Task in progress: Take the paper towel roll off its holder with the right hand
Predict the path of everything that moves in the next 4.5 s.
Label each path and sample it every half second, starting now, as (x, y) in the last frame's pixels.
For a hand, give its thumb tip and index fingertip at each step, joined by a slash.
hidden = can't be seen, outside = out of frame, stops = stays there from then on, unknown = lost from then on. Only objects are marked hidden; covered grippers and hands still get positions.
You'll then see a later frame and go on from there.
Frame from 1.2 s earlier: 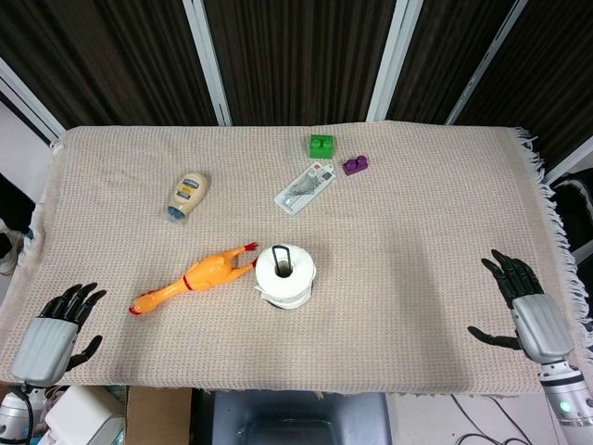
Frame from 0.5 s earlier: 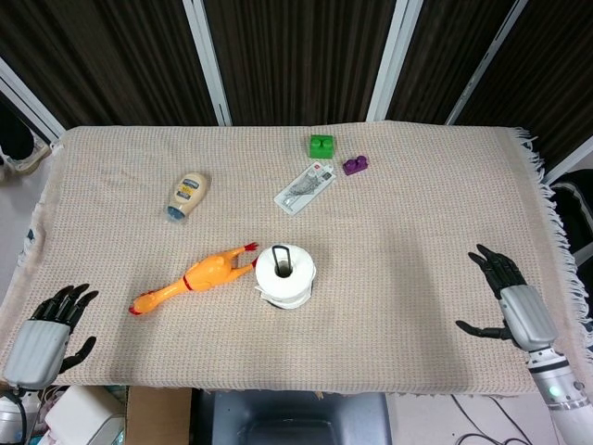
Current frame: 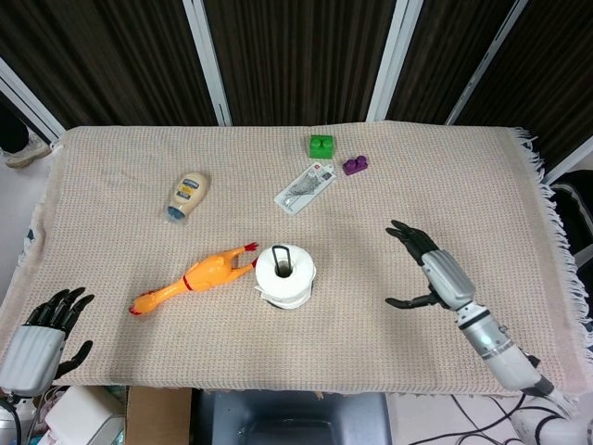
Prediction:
white paper towel roll: (285, 275) (285, 275) (285, 275) (285, 275) (284, 273) (282, 258) (296, 226) (347, 231) (388, 258) (394, 271)
left robot hand: (90, 342)/(94, 296) (92, 345)/(95, 299) (93, 348)/(98, 302) (96, 351)/(101, 305) (98, 353)/(104, 307) (101, 354)/(108, 309) (103, 353)/(112, 309) (103, 353)/(112, 308) (102, 352)/(111, 307) (101, 350)/(109, 305)
right robot hand: (386, 300)/(386, 229) (327, 298)/(322, 231) (301, 305)/(294, 241) (294, 300)/(287, 241) (294, 295)/(284, 244) (293, 286)/(283, 226) (307, 266)/(302, 189) (355, 269)/(355, 195) (389, 283)/(392, 221) (409, 289)/(418, 224)

